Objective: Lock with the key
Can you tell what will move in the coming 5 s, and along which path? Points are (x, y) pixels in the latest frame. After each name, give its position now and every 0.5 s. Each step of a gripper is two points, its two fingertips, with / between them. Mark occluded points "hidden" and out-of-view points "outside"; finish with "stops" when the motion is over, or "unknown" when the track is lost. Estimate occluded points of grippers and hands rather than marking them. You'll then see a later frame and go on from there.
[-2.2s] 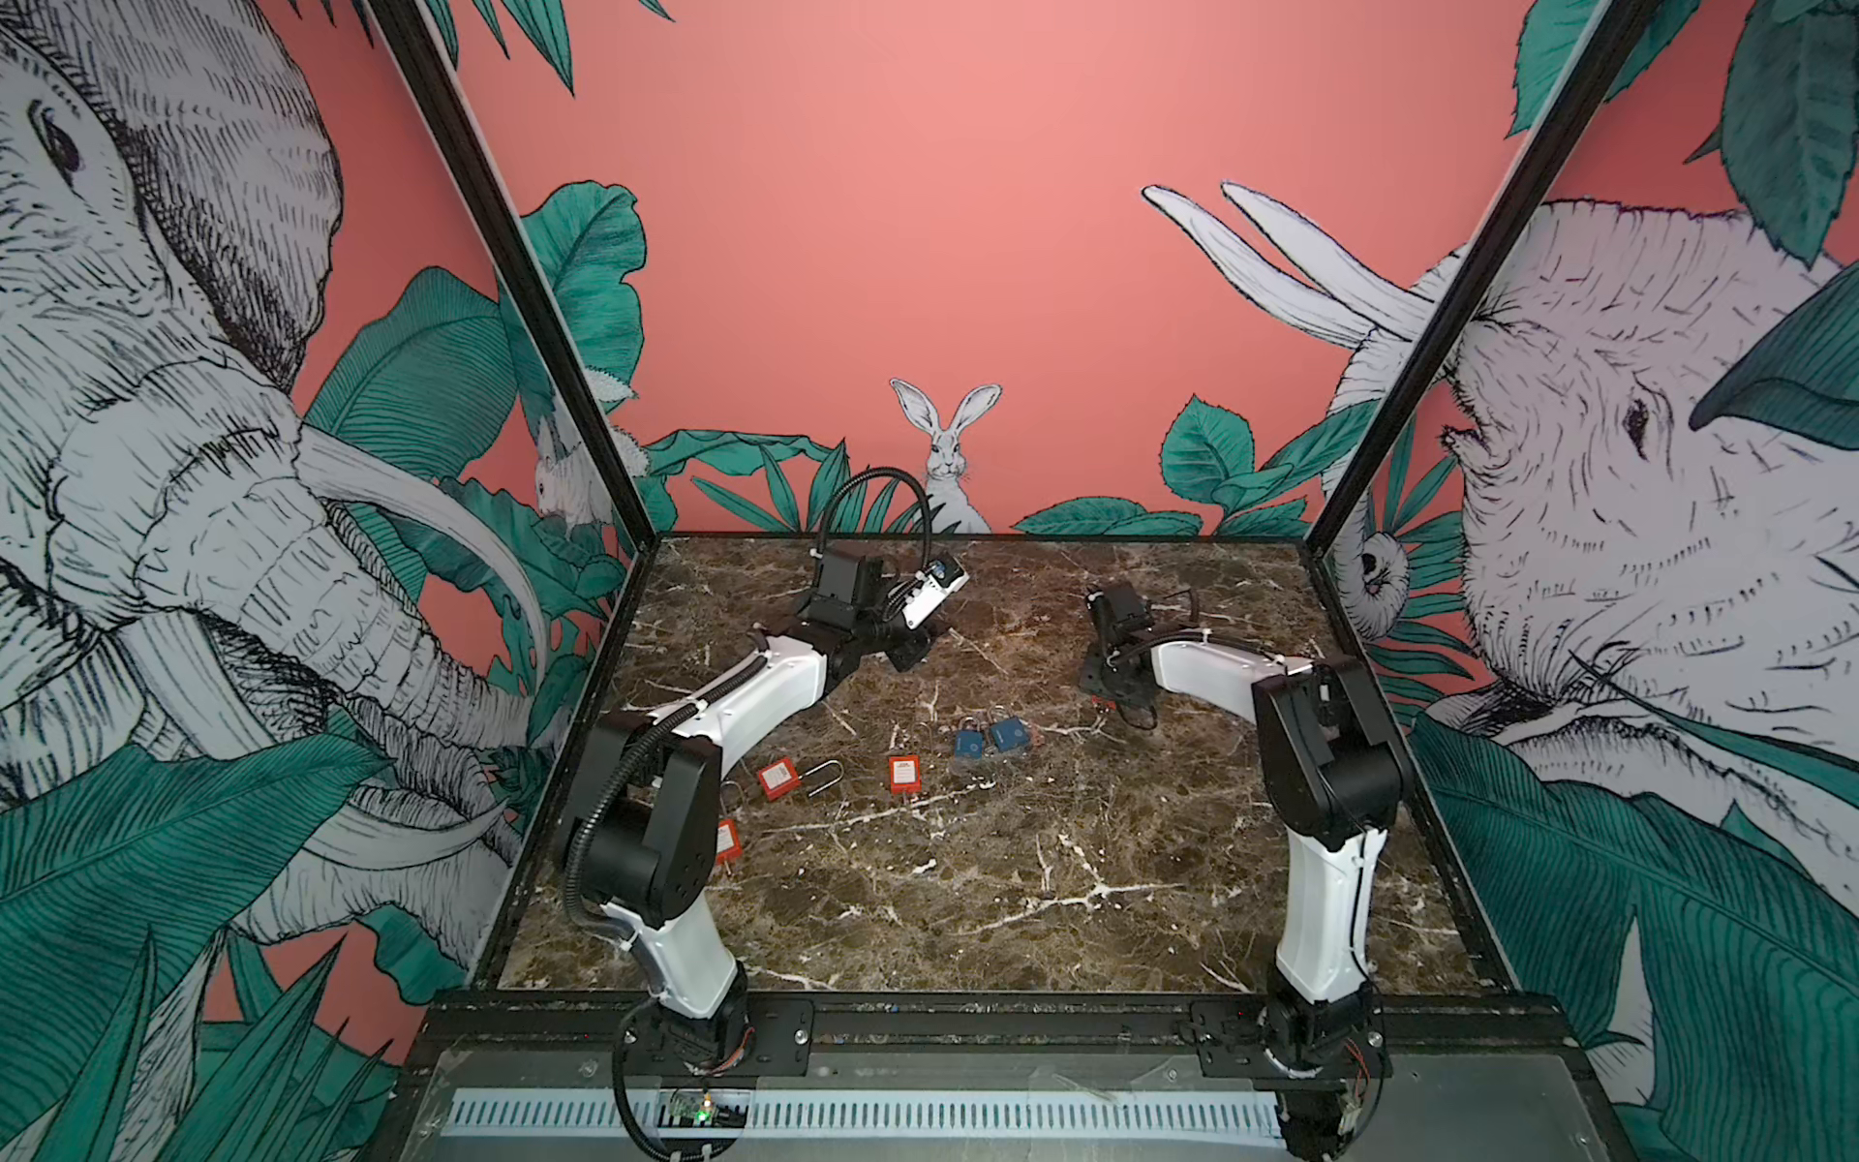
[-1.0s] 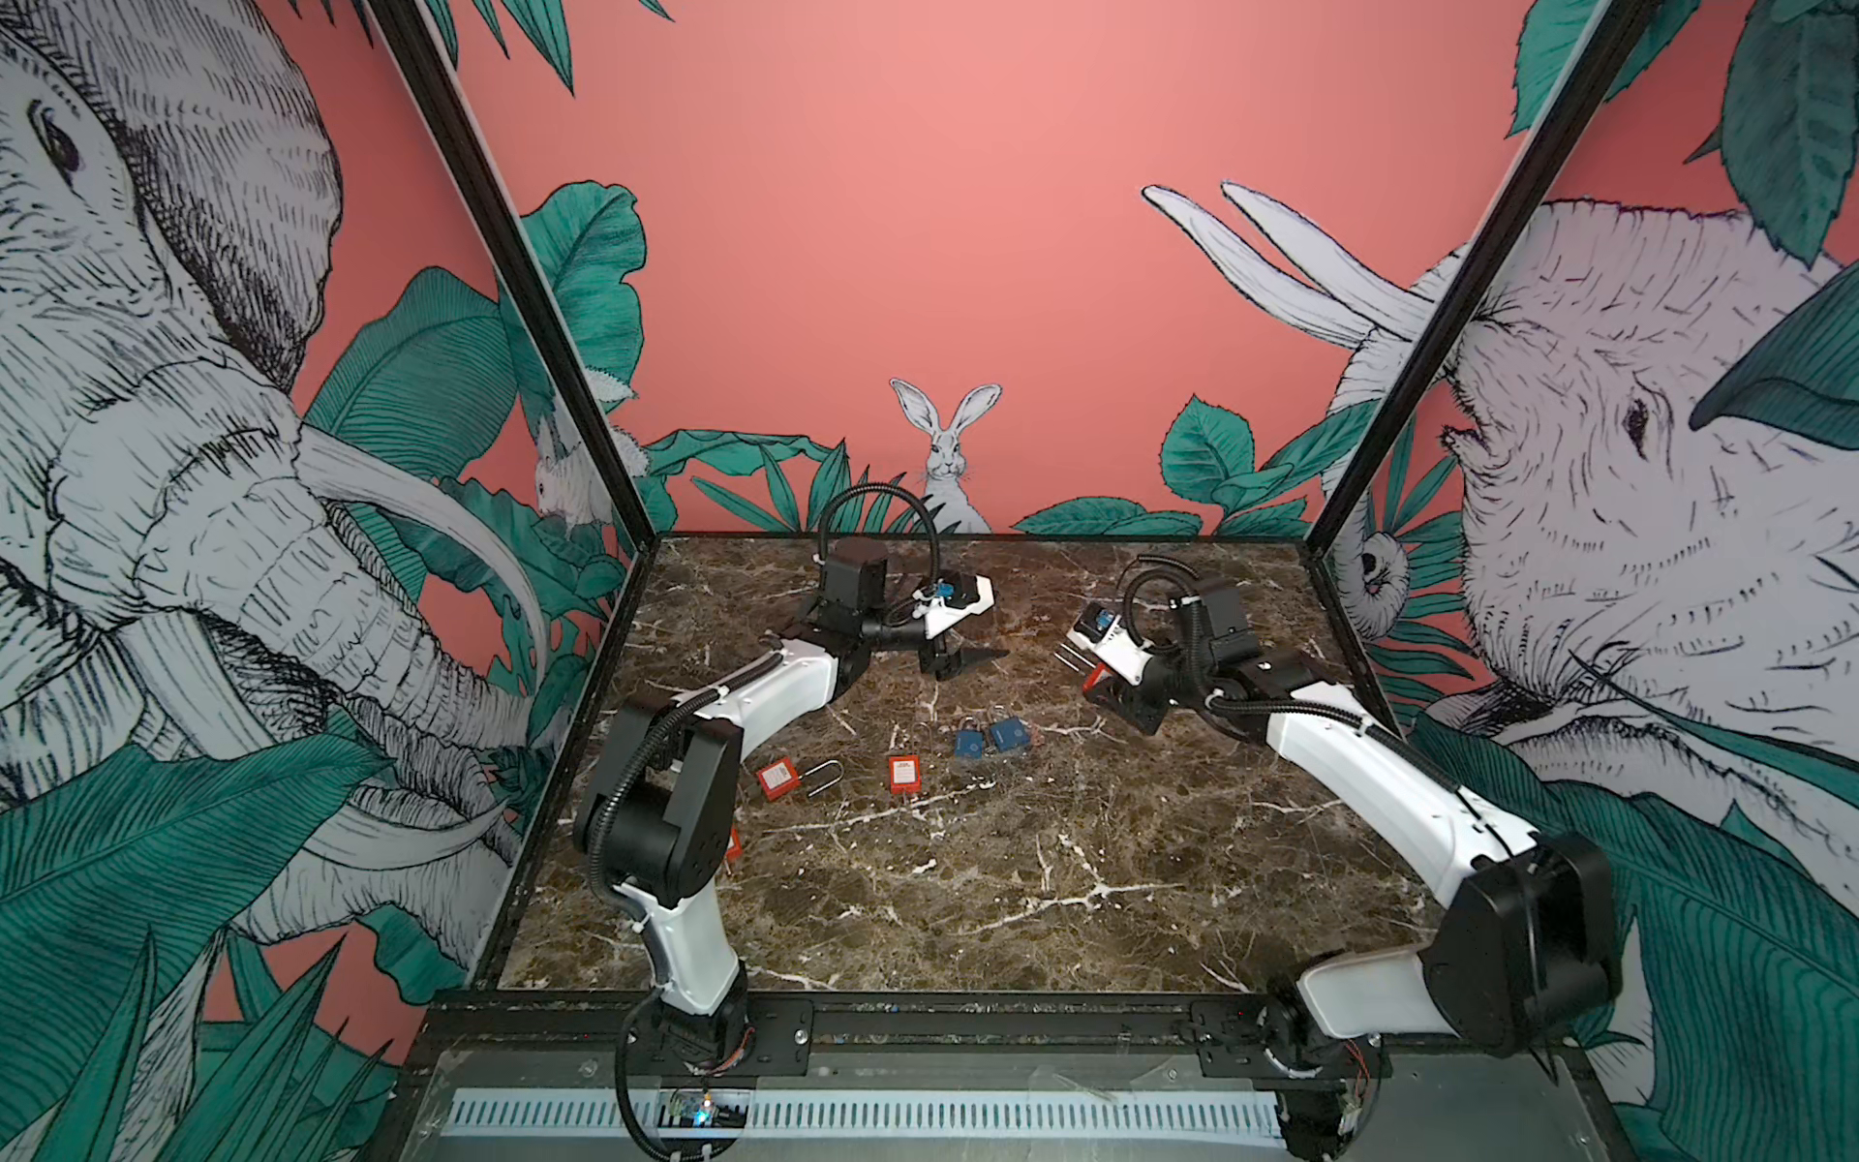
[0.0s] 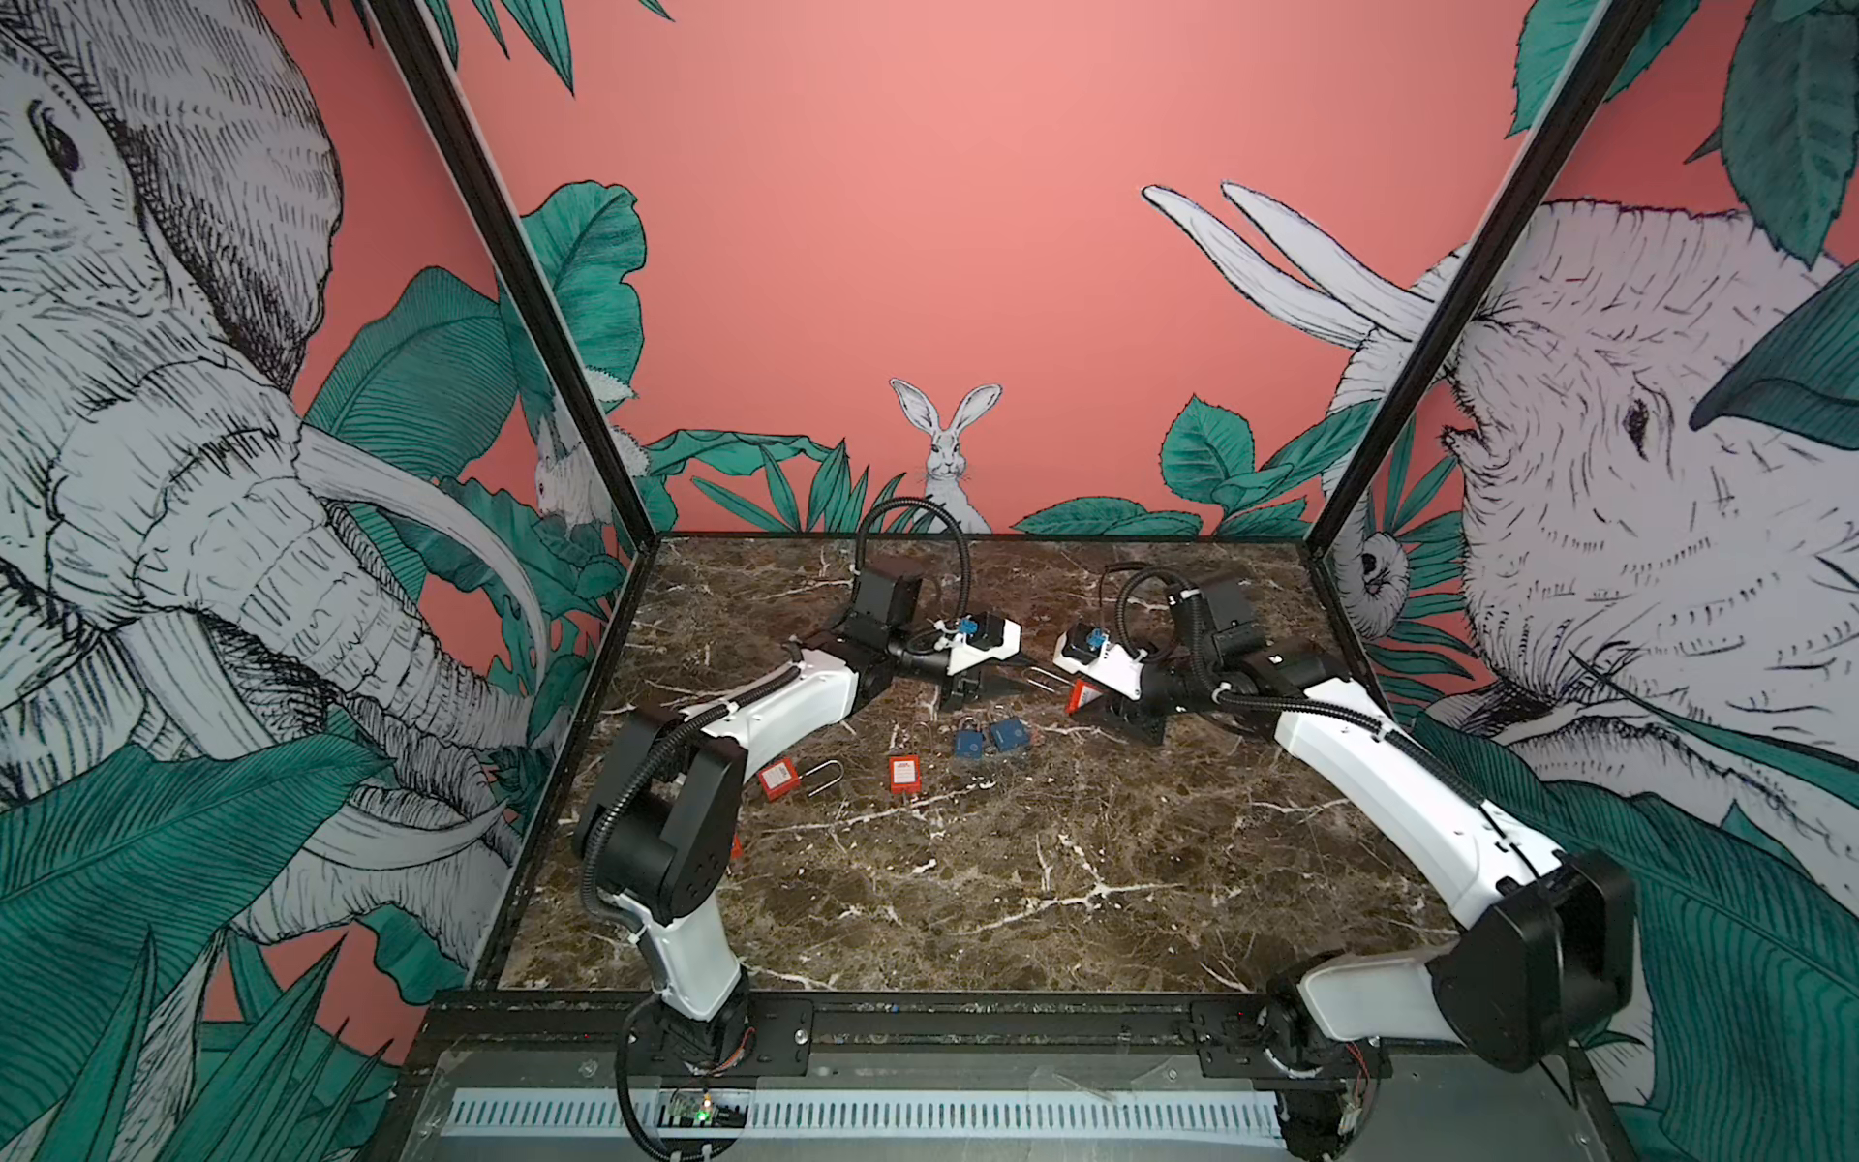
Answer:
left gripper: (1028, 686)/(1022, 680) (1032, 685)/(1027, 679) (1036, 694)/(1031, 687) (1037, 704)/(1033, 694) (1034, 706)/(1031, 696) (1041, 711)/(1038, 703) (1049, 718)/(1046, 709) (1058, 717)/(1055, 705) stops
right gripper: (1075, 715)/(1086, 691) (1075, 720)/(1086, 697) (1076, 729)/(1090, 705) (1088, 737)/(1101, 710) (1101, 739)/(1112, 713) (1097, 741)/(1107, 716) (1092, 741)/(1101, 717) (1089, 737)/(1098, 714) (1091, 726)/(1102, 700) (1114, 726)/(1125, 696) (1137, 726)/(1149, 692)

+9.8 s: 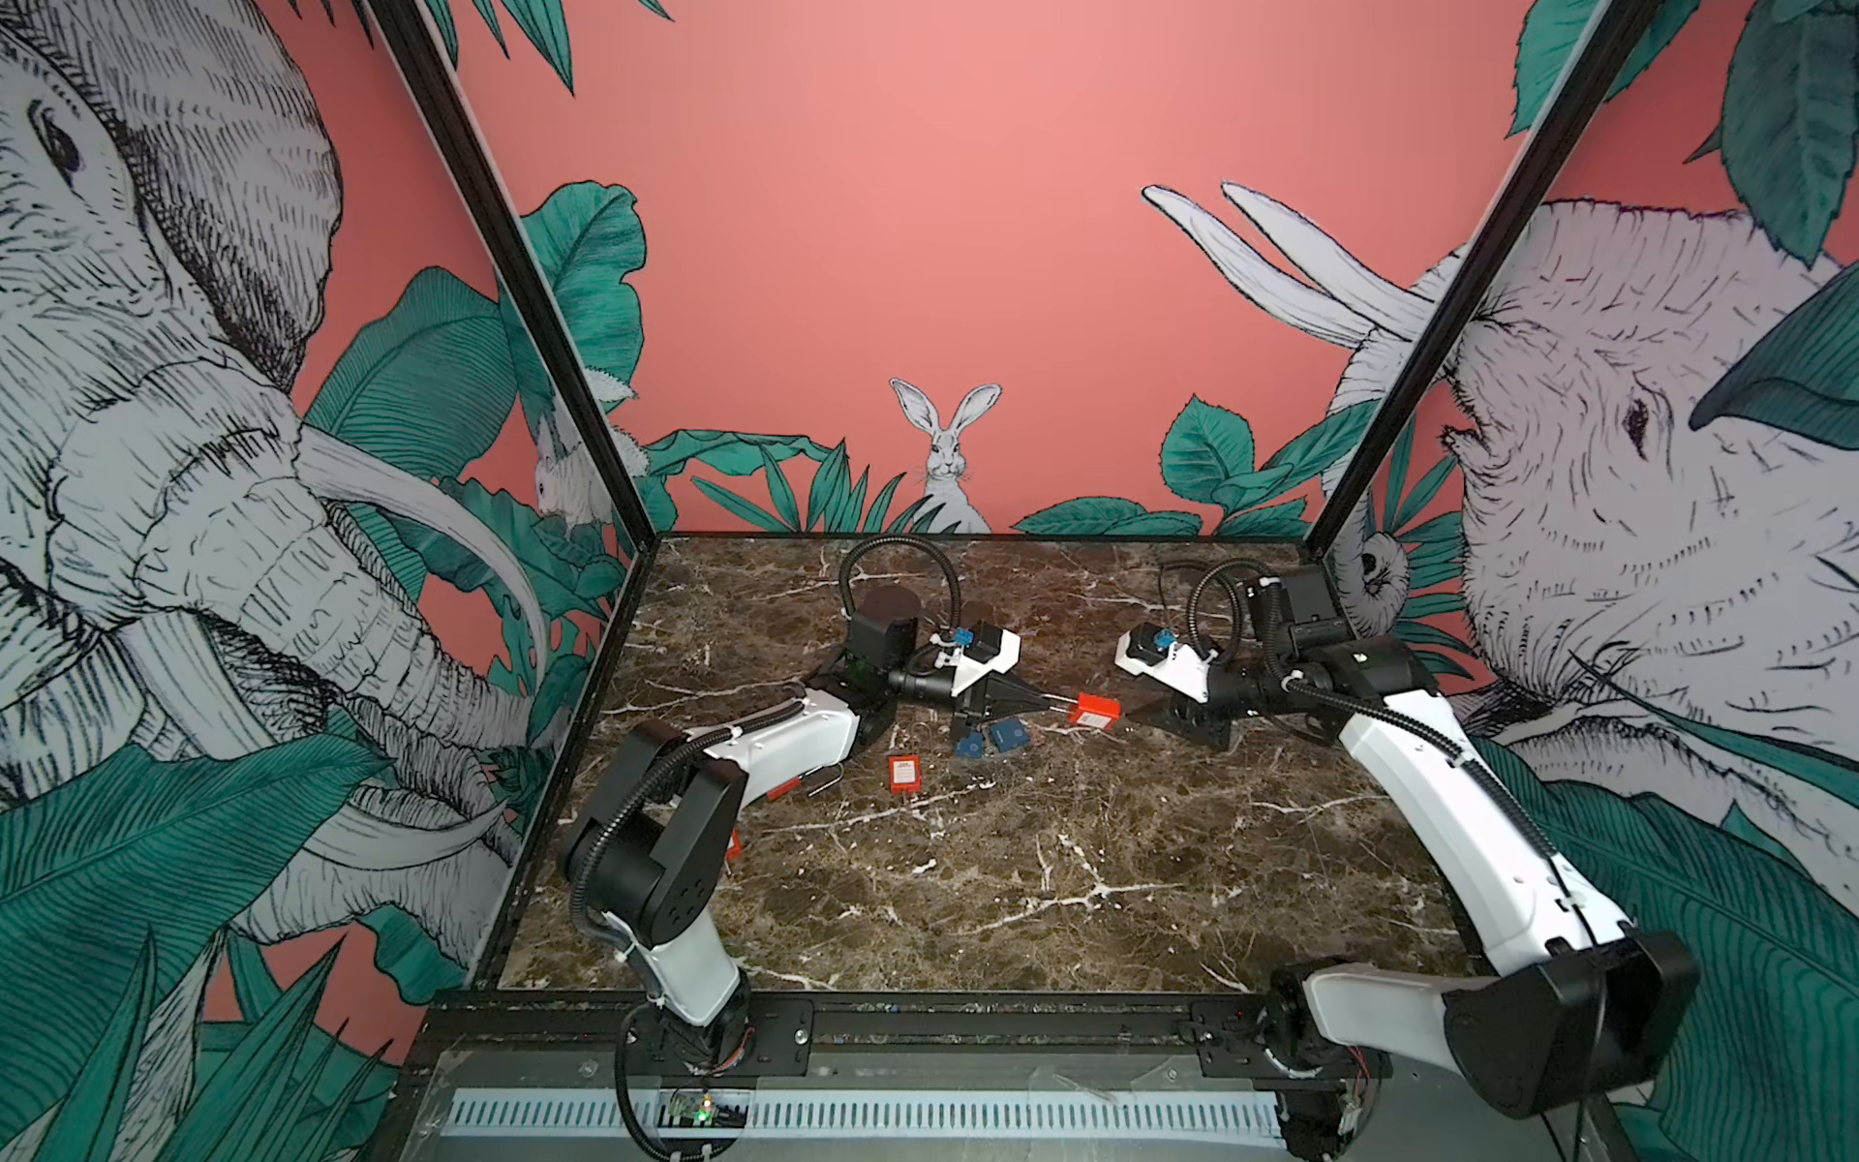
red padlock: (1089, 712) (1089, 709) (1092, 718) (1078, 725) (1063, 733) (1045, 776) (1032, 818) stops
left gripper: (1051, 703)/(1051, 697) (1051, 703)/(1051, 697) (1054, 709)/(1054, 703) (1043, 716)/(1044, 710) (1032, 722)/(1034, 716) (1019, 758)/(1022, 753) (1013, 795)/(1019, 792) (1012, 790)/(1018, 787) (1020, 788)/(1025, 785) (1022, 782)/(1030, 779) (1021, 774)/(1032, 770)
right gripper: (1130, 720)/(1136, 712) (1127, 720)/(1130, 712) (1121, 729)/(1124, 720) (1133, 728)/(1136, 719) (1146, 727)/(1149, 718) (1143, 722)/(1146, 716) (1128, 747)/(1131, 738) (1118, 760)/(1121, 751) (1116, 769)/(1119, 760) (1112, 780)/(1115, 771) (1106, 788)/(1109, 779)

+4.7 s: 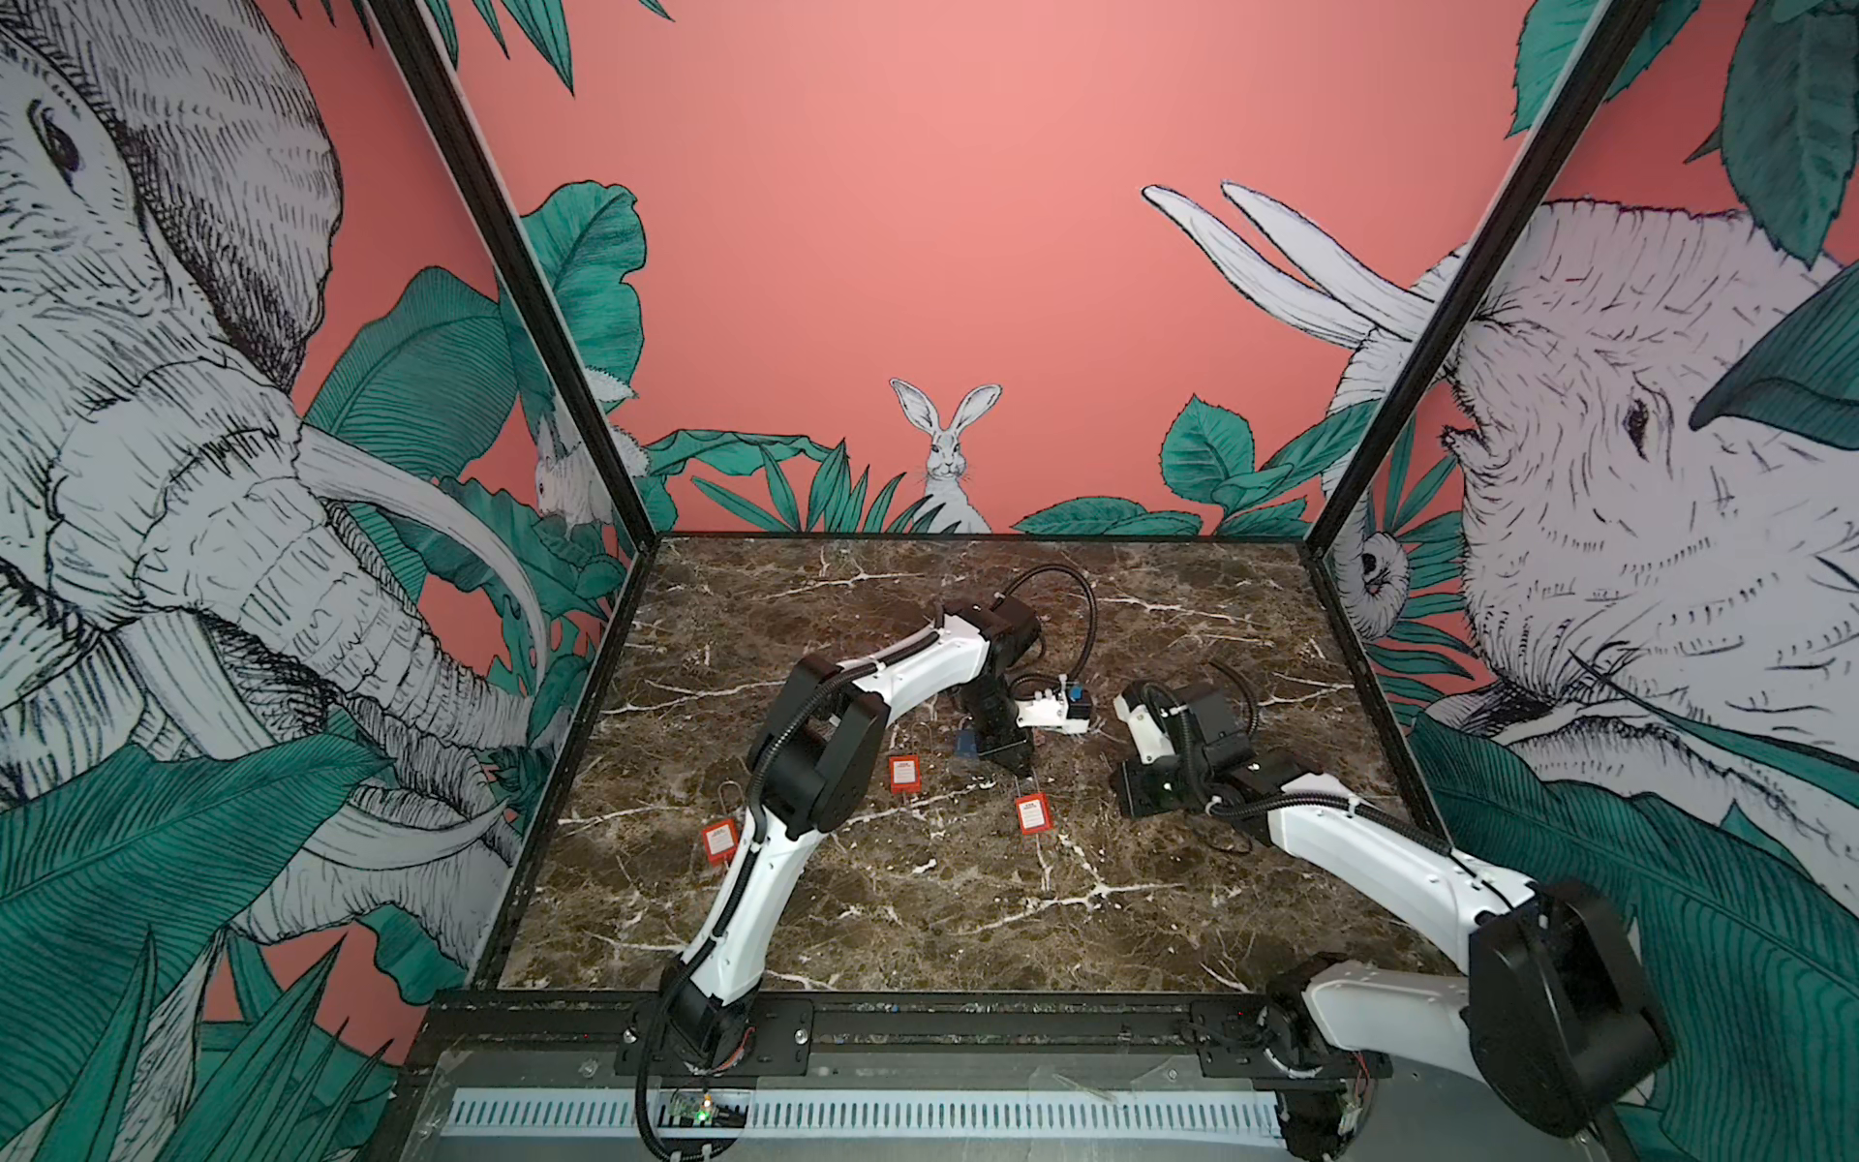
left gripper: (1022, 779)/(1031, 776) (1020, 770)/(1033, 766) (1017, 762)/(1034, 757) (1019, 723)/(1034, 715) (989, 689)/(993, 681) (959, 656)/(952, 647) (902, 640)/(890, 633) (868, 646)/(856, 640) (859, 649)/(847, 643) (855, 650)/(843, 644) (842, 644)/(831, 638)
right gripper: (1110, 784)/(1112, 776) (1104, 790)/(1107, 781) (1099, 795)/(1102, 787) (1069, 799)/(1072, 787) (1054, 790)/(1059, 779) (1040, 782)/(1045, 770) (961, 782)/(968, 769) (896, 772)/(914, 758) (884, 771)/(916, 756) (885, 777)/(920, 765) (888, 783)/(921, 772)

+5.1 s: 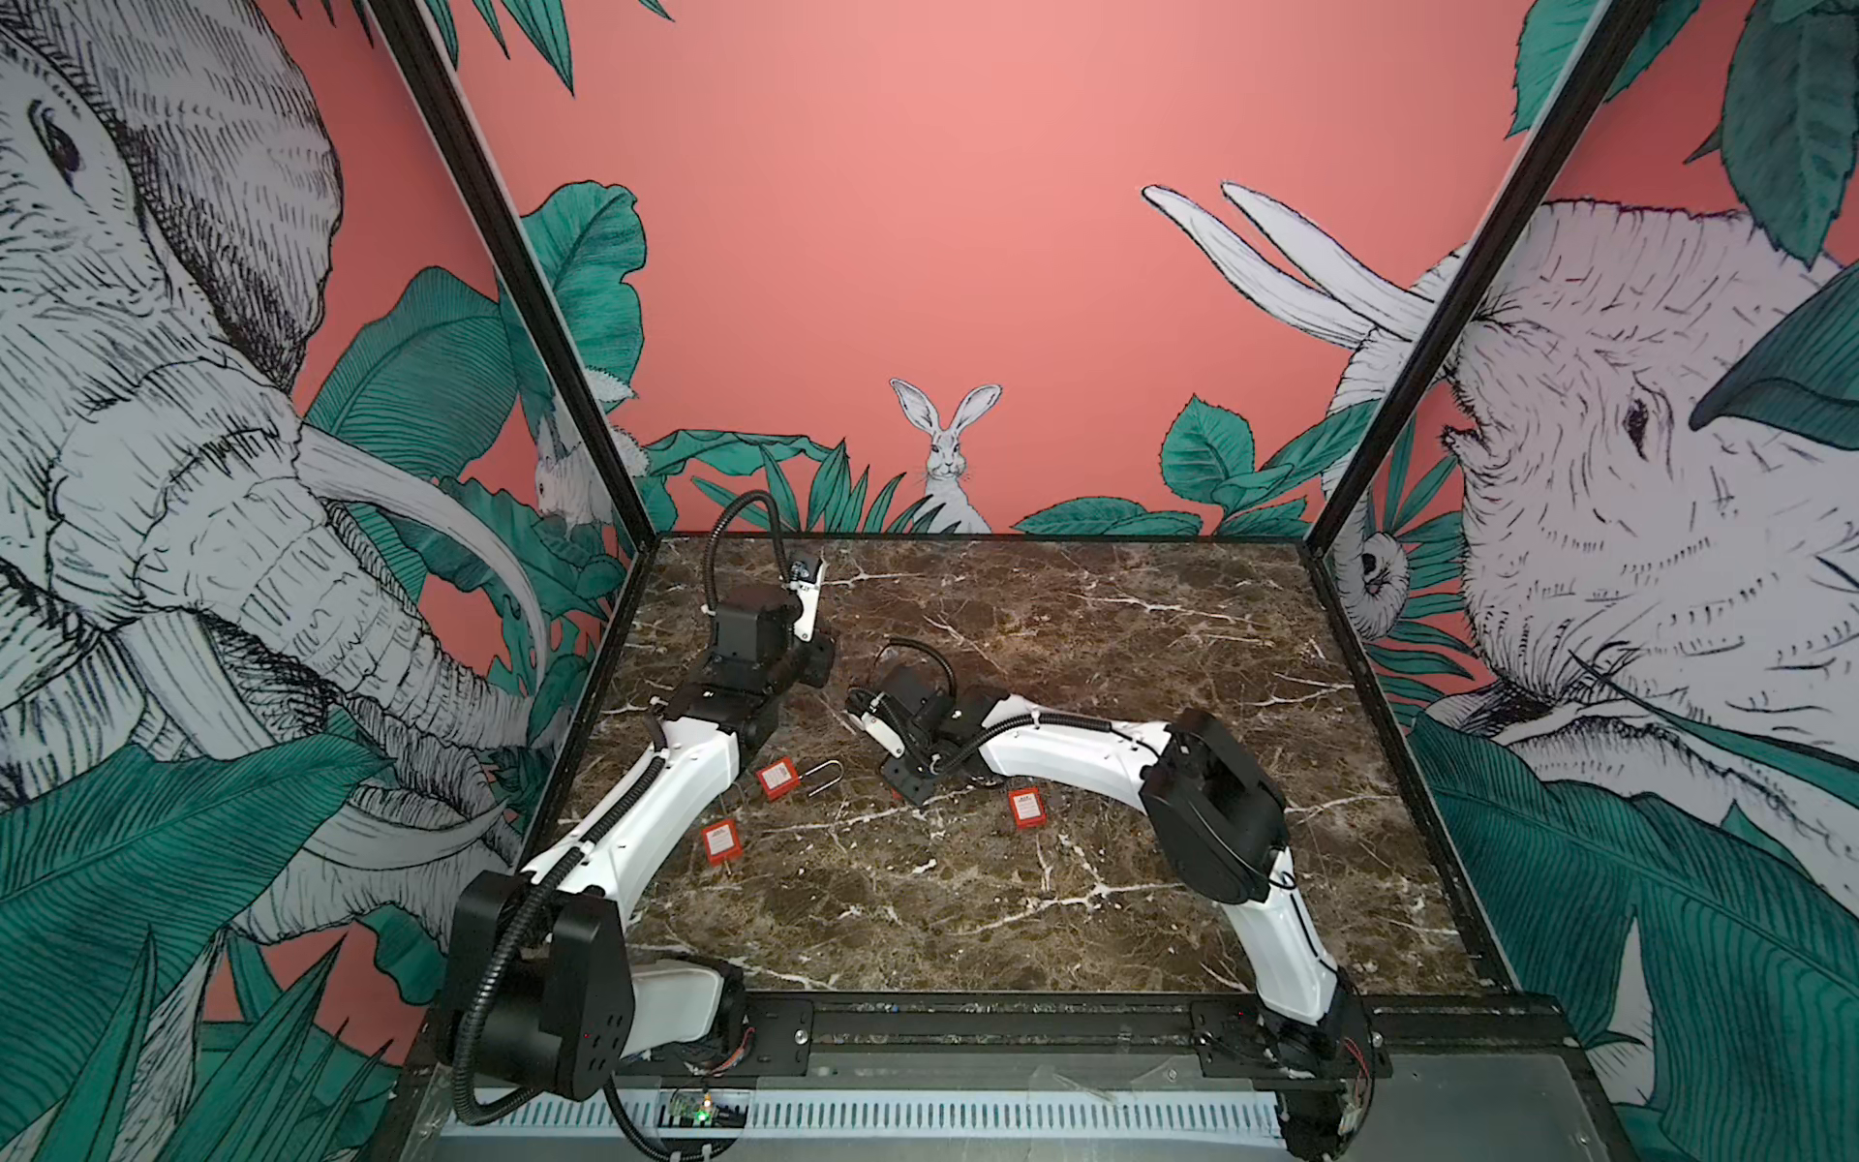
red padlock: hidden (903, 773) (909, 779) hidden hidden hidden hidden hidden hidden (989, 718) (995, 727)
left gripper: (840, 642)/(828, 636) (810, 642)/(799, 636) (813, 645)/(802, 639) (813, 645)/(802, 639) (819, 648)/(808, 642) (826, 646)/(814, 640) (831, 644)/(820, 639) (840, 641)/(829, 635) (881, 658)/(870, 651) (926, 705)/(919, 696) (946, 722)/(940, 713)
right gripper: (889, 784)/(921, 773) (889, 779)/(921, 770) (892, 784)/(921, 770) (895, 790)/(921, 776) (903, 796)/(927, 781) (899, 790)/(923, 775) (895, 785)/(921, 770) (899, 787)/(924, 771) (943, 763)/(961, 745) (994, 737)/(1007, 715) (1003, 747)/(1014, 724)

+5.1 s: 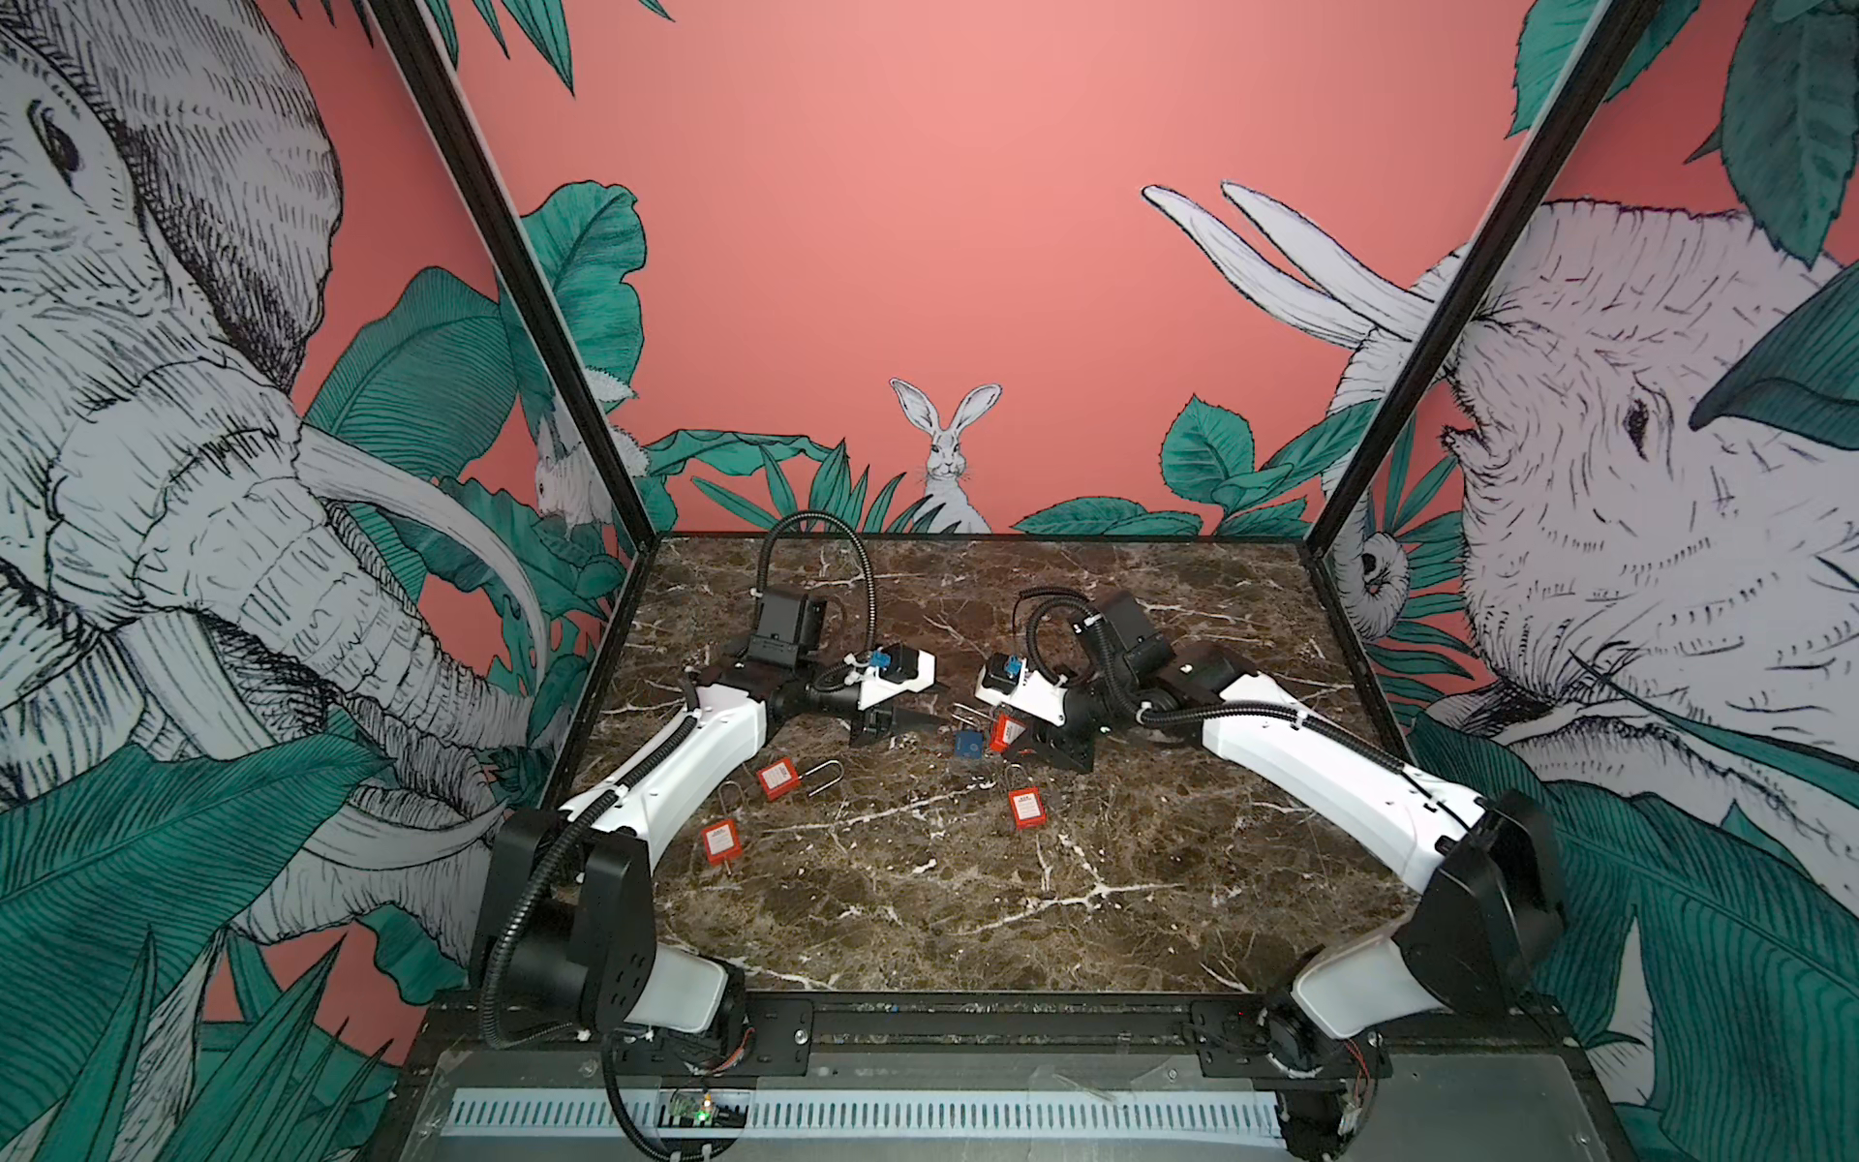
red padlock: (996, 729) (999, 732) (1007, 726) (1023, 723) (1038, 725) (1047, 729) (1058, 736) stops
left gripper: (950, 723)/(944, 715) (961, 720)/(959, 712) (968, 712)/(965, 703) (981, 712)/(978, 702) (996, 715)/(993, 704) (1006, 717)/(1004, 706) (1013, 732)/(1012, 720) (1016, 742)/(1016, 730) (1023, 746)/(1023, 732) stops
right gripper: (1005, 749)/(1017, 726) (1008, 755)/(1019, 729) (1020, 749)/(1032, 723) (1042, 745)/(1052, 720) (1057, 745)/(1067, 722) (1057, 749)/(1069, 726) (1062, 757)/(1076, 733) stops

